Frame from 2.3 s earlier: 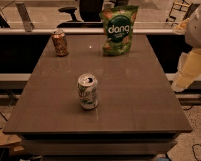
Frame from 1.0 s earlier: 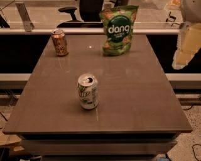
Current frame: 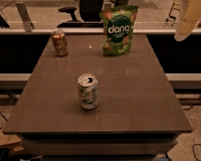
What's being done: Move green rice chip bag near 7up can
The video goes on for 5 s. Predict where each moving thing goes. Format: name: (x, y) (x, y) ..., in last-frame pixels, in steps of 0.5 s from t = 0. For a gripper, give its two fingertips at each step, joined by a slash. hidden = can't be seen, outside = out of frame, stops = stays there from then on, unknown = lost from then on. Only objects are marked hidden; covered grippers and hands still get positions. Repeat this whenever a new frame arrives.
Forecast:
robot gripper: (179, 39)/(166, 0) (171, 29)/(158, 0) (160, 25)/(149, 0) (150, 23)/(141, 0) (144, 21)/(136, 0) (140, 21)/(132, 0) (135, 24)/(128, 0) (130, 28)/(123, 0) (124, 32)/(118, 1) (121, 30)/(116, 6) (118, 28)/(115, 11)

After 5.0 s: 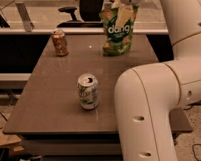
green rice chip bag: (118, 31) (120, 32) (121, 32) (123, 28) (128, 25) (132, 20) (138, 15) (138, 11) (138, 10) (140, 11) (146, 14)
robot gripper: (118, 28)/(115, 11) (118, 21)/(117, 16) (119, 20)/(119, 17) (123, 16)/(122, 13) (127, 12)/(126, 9) (132, 6)/(131, 3) (139, 0)/(138, 0) (140, 0)/(139, 0) (142, 0)/(141, 0) (145, 0)/(144, 0) (151, 0)/(150, 0)

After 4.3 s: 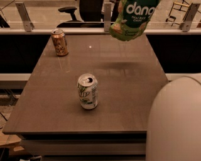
green rice chip bag: (138, 10) (144, 13) (149, 13) (153, 11) (145, 14) (138, 32) (138, 49) (140, 61) (140, 65) (138, 66) (135, 67)
robot gripper: (143, 0)/(142, 0) (149, 0)/(148, 0) (156, 0)/(155, 0) (160, 0)/(159, 0) (151, 0)/(150, 0) (141, 13)/(140, 11) (140, 31)/(139, 27) (142, 45)/(141, 41) (142, 49)/(141, 45) (138, 50)/(137, 46) (134, 51)/(134, 48)

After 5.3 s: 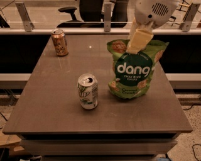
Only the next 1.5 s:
robot gripper: (132, 52)/(132, 48) (131, 52)/(131, 48) (130, 50)/(130, 46) (127, 54)/(126, 42)

